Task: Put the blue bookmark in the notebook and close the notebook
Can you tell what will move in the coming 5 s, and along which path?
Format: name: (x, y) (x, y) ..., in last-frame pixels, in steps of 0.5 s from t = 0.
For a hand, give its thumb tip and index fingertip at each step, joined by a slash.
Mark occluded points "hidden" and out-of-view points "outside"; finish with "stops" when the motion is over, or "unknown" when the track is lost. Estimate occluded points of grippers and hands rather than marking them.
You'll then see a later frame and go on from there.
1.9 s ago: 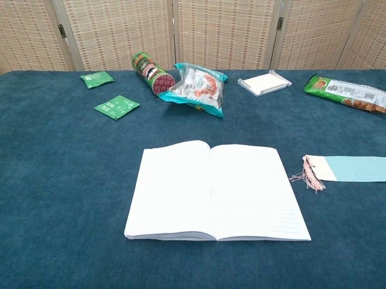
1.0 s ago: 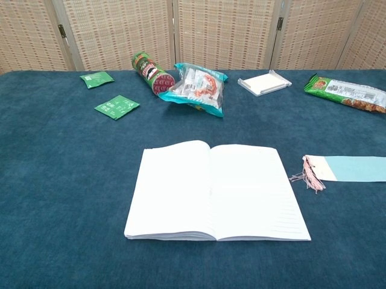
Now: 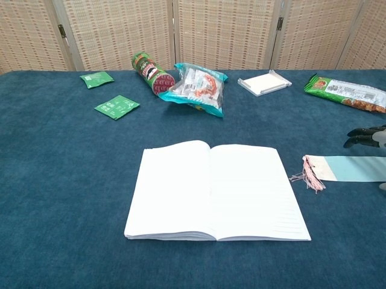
blue bookmark with pink tassel: (357, 169) (357, 169) (357, 169) (357, 169) (358, 169) (336, 162) (296, 169) (274, 203) (269, 194) (247, 191) (232, 183)
right robot hand: (380, 187)/(345, 147) (375, 189)/(343, 154) (373, 187)/(343, 155) (372, 186)/(343, 155) (372, 184)/(345, 156) (354, 175)/(323, 148) (317, 176)/(273, 152) (302, 202)/(247, 185) (293, 186)/(246, 183) (268, 182)/(224, 186) (251, 174)/(209, 180)

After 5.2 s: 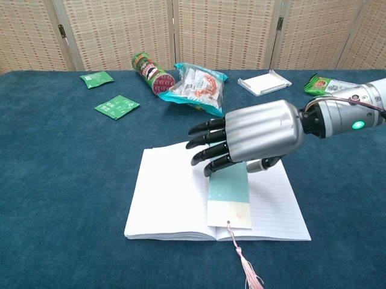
blue bookmark with pink tassel: (229, 179) (230, 186) (230, 185) (227, 184) stops
left robot hand: outside outside outside outside outside outside outside outside outside (22, 169)/(62, 95) (81, 207)/(130, 141)
right robot hand: (247, 169)/(206, 175) (248, 175)/(207, 183) (248, 173)/(207, 182) (247, 173)/(201, 181) (247, 163)/(192, 164) (250, 138)/(209, 133) (261, 131)/(238, 140) (271, 141)/(244, 152) (291, 129)/(260, 133) (344, 112)/(309, 95) (385, 85)/(364, 73)

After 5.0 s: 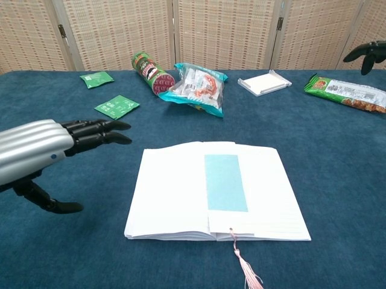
blue bookmark with pink tassel: (226, 187) (226, 187) (226, 187) (228, 186) (237, 181) (242, 179) (245, 178) (253, 174) (260, 171) (263, 171) (268, 173)
notebook with yellow and cream cover: (215, 191) (215, 191) (215, 191) (217, 190) (226, 186) (231, 184) (235, 183) (243, 179) (252, 175) (264, 173) (286, 170)
left robot hand: (81, 207)/(130, 141) (108, 236)/(158, 168) (121, 240)/(167, 175) (131, 235)/(173, 169) (142, 223)/(177, 154) (149, 222)/(182, 155) (155, 225)/(188, 161) (167, 213)/(190, 165) (182, 191)/(195, 165) (217, 165)/(232, 133) (274, 167)/(293, 128)
right robot hand: (385, 85)/(364, 73) (385, 85)/(369, 73) (385, 83)/(373, 70) (385, 82)/(378, 69) (385, 79)/(383, 65) outside outside outside outside outside outside

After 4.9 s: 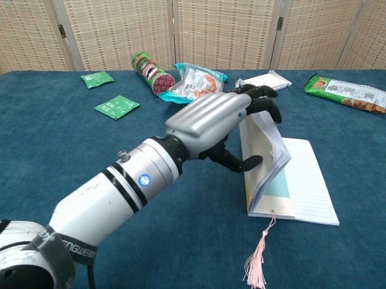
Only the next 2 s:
notebook with yellow and cream cover: (283, 172) (291, 173) (289, 180) stops
left robot hand: (261, 158)/(279, 122) (293, 171)/(314, 128) (228, 134)/(245, 91) (87, 105)/(100, 64) (2, 102)/(13, 60)

